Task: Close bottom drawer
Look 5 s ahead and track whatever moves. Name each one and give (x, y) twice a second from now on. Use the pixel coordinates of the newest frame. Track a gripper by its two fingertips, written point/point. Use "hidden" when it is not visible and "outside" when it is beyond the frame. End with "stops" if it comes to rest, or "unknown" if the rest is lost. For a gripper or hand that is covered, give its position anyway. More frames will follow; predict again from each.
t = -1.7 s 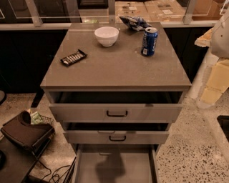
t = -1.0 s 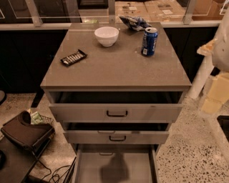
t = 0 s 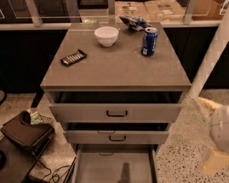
robot gripper: (196, 98)/(200, 169) (190, 112)/(193, 178) (187, 123)/(191, 182) (183, 135)/(186, 182) (176, 148)/(179, 182) (169, 151)/(172, 182) (164, 153)/(166, 182) (160, 155)/(162, 182) (158, 158)/(159, 182) (154, 161)/(155, 182) (150, 164)/(150, 182)

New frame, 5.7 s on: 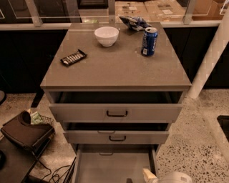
robot gripper: (143, 169)/(144, 182) (135, 173)/(136, 182) (130, 177)/(130, 182) (128, 178)/(128, 182) (128, 177)/(129, 182) (130, 175)/(130, 182) (130, 179)/(131, 182) (131, 182)/(131, 182) stops

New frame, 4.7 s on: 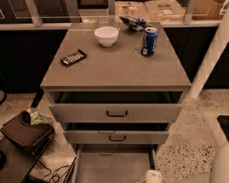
robot gripper: (131, 182)/(131, 182) (131, 182)/(131, 182) (131, 182)/(131, 182) (131, 182)/(131, 182) (131, 182)/(131, 182) (131, 182)/(131, 182) (131, 182)/(131, 182) (131, 178)/(131, 182) (131, 175)/(131, 182) stops

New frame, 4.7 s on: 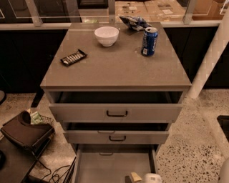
grey drawer with black handle: (115, 167) (115, 167) (115, 167) (115, 167) (115, 167) (115, 167) (115, 166) (115, 164) (115, 163) (115, 161) (115, 158)
robot gripper: (131, 173)/(132, 182) (131, 174)/(131, 182) (130, 178)/(131, 182) (131, 182)/(131, 182) (131, 182)/(131, 182) (131, 182)/(132, 182) (131, 180)/(132, 182) (131, 174)/(132, 181) (130, 169)/(132, 179) (130, 165)/(131, 177) (129, 161)/(131, 171)

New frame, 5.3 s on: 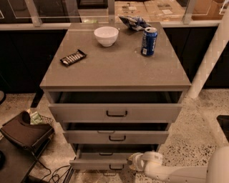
robot gripper: (128, 159)/(130, 167) (128, 151)/(131, 162) (127, 148)/(129, 153) (127, 148)/(129, 153) (127, 148)/(128, 153) (127, 148)/(128, 153) (127, 148)/(128, 153) (127, 149)/(129, 153) (129, 152)/(130, 156) (131, 155)/(132, 158) (131, 152)/(132, 160)

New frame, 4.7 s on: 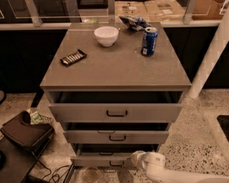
robot gripper: (131, 155)/(132, 159) (131, 151)/(132, 161) (130, 146)/(132, 162) (130, 145)/(132, 162) (130, 149)/(132, 159) (131, 153)/(132, 157) (133, 159)/(134, 162) (136, 166)/(137, 169) (136, 170)/(136, 173) (132, 166)/(133, 169) (130, 162)/(131, 166)

